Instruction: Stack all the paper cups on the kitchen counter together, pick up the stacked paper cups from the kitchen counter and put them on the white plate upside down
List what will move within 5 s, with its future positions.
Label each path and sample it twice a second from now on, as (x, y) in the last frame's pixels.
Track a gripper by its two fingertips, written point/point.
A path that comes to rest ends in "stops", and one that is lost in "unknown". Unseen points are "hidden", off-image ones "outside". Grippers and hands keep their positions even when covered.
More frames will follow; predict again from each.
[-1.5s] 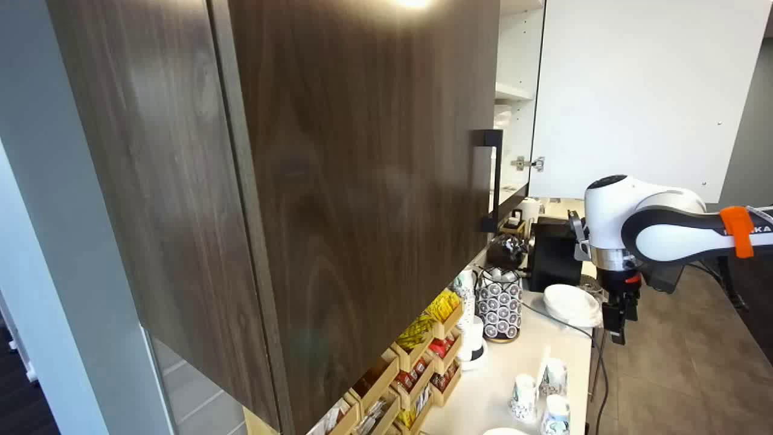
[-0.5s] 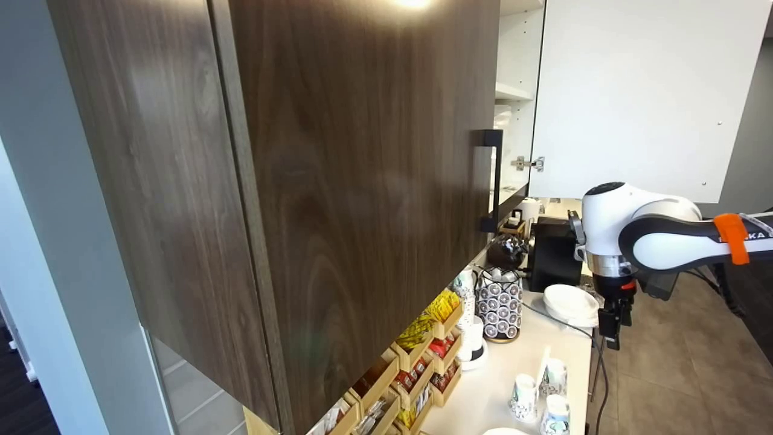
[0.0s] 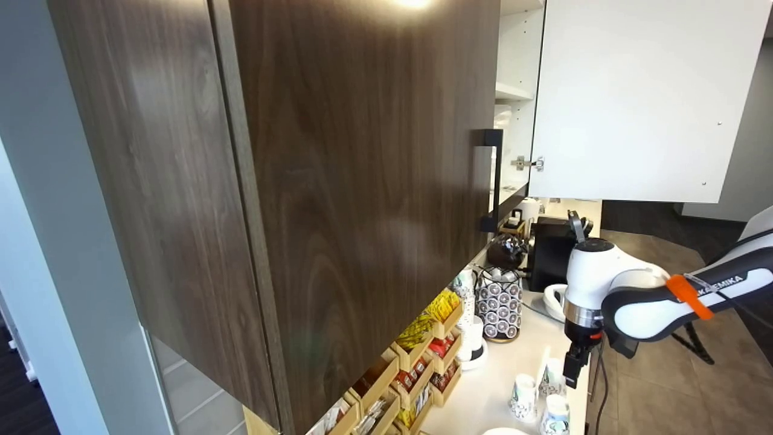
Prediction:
patterned paper cup: (556, 417) (556, 417) (556, 417) (556, 417) (556, 417) (554, 418) (558, 405) (560, 391) (541, 373) (528, 371) (521, 377)
gripper: (583, 363)/(573, 384) (575, 375)/(563, 395) (579, 384)/(565, 401) (571, 402)/(557, 418) (563, 401)/(549, 415) (560, 404)/(550, 414) (567, 396)/(558, 407) (564, 371)/(556, 383) (546, 350)/(538, 361) (533, 351)/(524, 361) (524, 354)/(515, 364)

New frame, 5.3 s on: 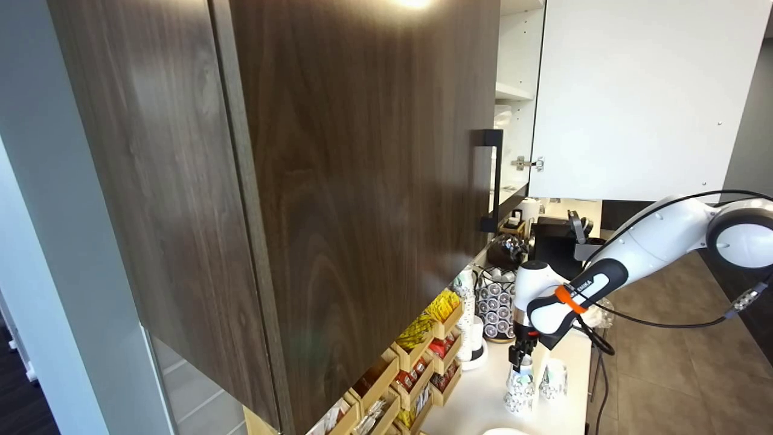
patterned paper cup: (519, 382) (521, 387) (522, 391) (521, 391) (521, 390) (525, 380) (538, 357) (557, 331) (563, 343) (559, 355) (557, 369)
patterned paper cup: (519, 391) (521, 393) (522, 395) (521, 395) (521, 394) (524, 384) (537, 361) (556, 335) (562, 346) (558, 359) (556, 373)
gripper: (526, 361)/(517, 371) (528, 373)/(519, 383) (527, 373)/(518, 382) (527, 374)/(517, 383) (527, 374)/(517, 383) (531, 370)/(522, 380) (543, 336)/(533, 344) (571, 315)/(558, 322) (574, 328)/(561, 333) (569, 340)/(556, 344) (567, 349)/(553, 353)

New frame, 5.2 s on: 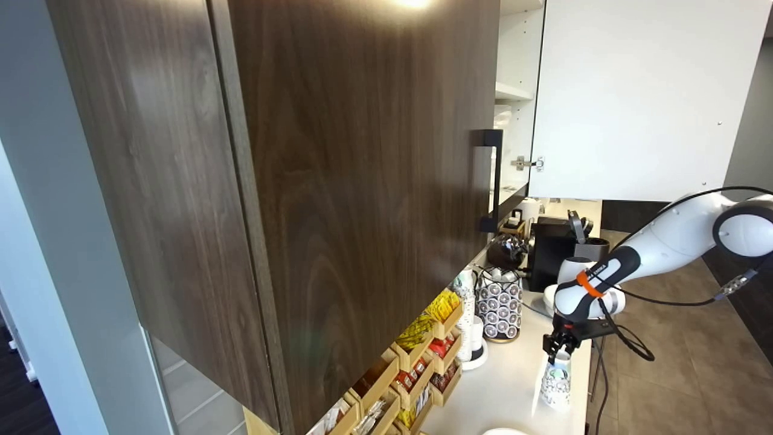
patterned paper cup: (557, 376) (552, 380) (551, 381) (551, 382) (549, 389) (544, 399) (533, 413) (531, 433) hidden hidden hidden
patterned paper cup: (556, 379) (551, 384) (551, 385) (551, 386) (549, 393) (544, 403) (534, 410) hidden hidden hidden hidden
patterned paper cup: (554, 385) (551, 387) (550, 387) (549, 388) (548, 395) (543, 407) (533, 413) hidden hidden hidden hidden
gripper: (566, 360)/(552, 364) (560, 366)/(547, 370) (560, 366)/(546, 370) (559, 367)/(546, 370) (558, 373)/(545, 378) (550, 378)/(539, 385) (539, 392)/(531, 403) (532, 421)/outside (526, 431)/outside (526, 434)/outside (522, 416)/outside

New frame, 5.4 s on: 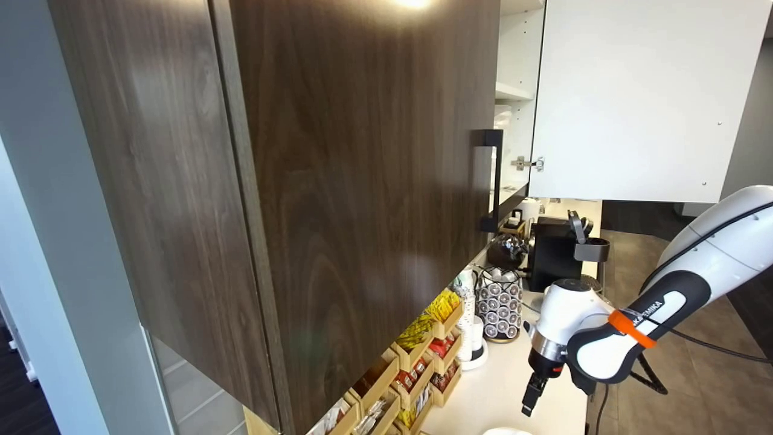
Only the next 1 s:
gripper: (536, 392)/(527, 413) (561, 370)/(547, 385) (567, 364)/(557, 380)

